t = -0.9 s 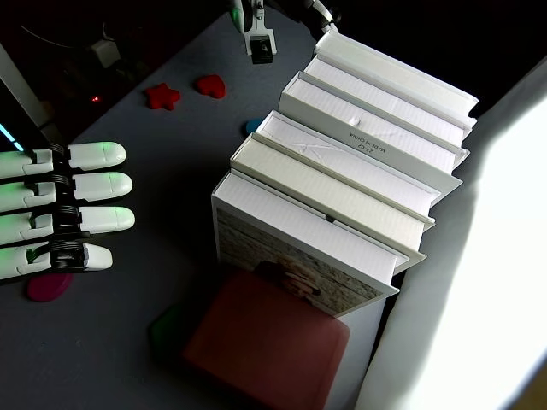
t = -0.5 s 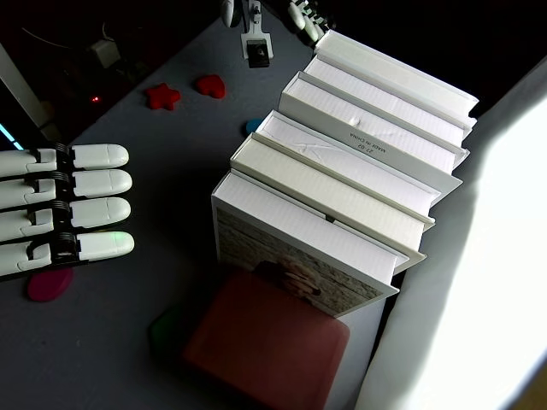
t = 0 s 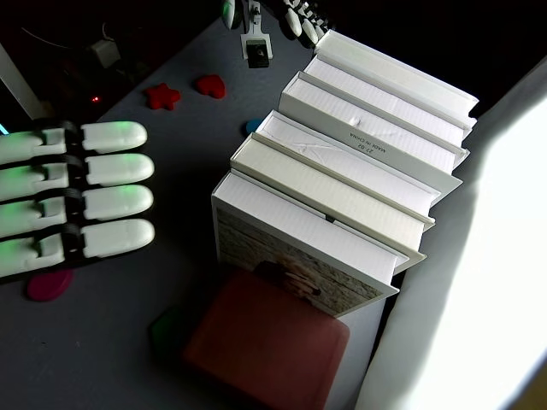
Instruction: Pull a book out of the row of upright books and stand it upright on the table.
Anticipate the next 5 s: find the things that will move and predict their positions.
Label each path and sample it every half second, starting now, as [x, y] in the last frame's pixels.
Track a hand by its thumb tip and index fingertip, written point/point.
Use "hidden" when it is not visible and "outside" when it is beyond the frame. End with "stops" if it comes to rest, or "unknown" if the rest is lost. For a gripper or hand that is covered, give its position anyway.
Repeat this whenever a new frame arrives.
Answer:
white book with small cover photo: [325, 206] [325, 206] [325, 206] [294, 185] [263, 163] [244, 150] [244, 150] [244, 151] [235, 149] [187, 123] [153, 103]
left robot hand: [47, 235]/[155, 231] [135, 209]/[245, 199] [224, 184]/[335, 167] [182, 156]/[286, 132] [140, 128]/[237, 98] [118, 117]/[214, 69] [146, 126]/[249, 12] [157, 152]/[253, 41] [165, 148]/[222, 61] [125, 119]/[169, 40] [86, 90]/[126, 15]
right robot hand: [231, 29]/[296, 38] [232, 32]/[295, 42] [232, 34]/[295, 45] [233, 33]/[297, 43] [234, 31]/[298, 41] [234, 30]/[298, 40] [236, 30]/[304, 38] [238, 37]/[302, 54] [237, 43]/[303, 57] stops

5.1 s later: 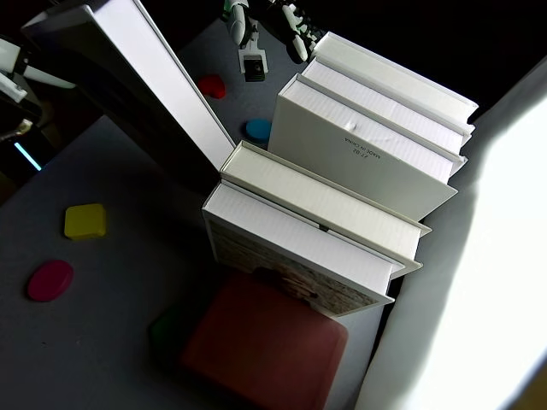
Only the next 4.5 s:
white book with small cover photo: [147, 99] [118, 89] [96, 101] [127, 126] [158, 152] [162, 156] [171, 167] [145, 181] [145, 219] [151, 242]
cream hardcover book: [310, 234] [315, 225] [315, 225] [315, 225] [315, 225] [315, 225] [327, 231] stops
left robot hand: [79, 84]/[118, 10] [42, 65]/[85, 2] [30, 64]/[84, 7] [65, 78]/[118, 36] [99, 92]/[152, 65] [120, 101]/[188, 89] [132, 120]/[205, 112] [142, 117]/[248, 72] [112, 100]/[240, 24] [69, 133]/[195, 82]
right robot hand: [239, 45]/[303, 61] [240, 46]/[305, 60] [241, 49]/[306, 61] [236, 44]/[304, 61] [231, 40]/[303, 62] [251, 56]/[311, 61] [250, 68]/[307, 70] [250, 68]/[304, 71] [244, 67]/[302, 73] [237, 44]/[311, 51]

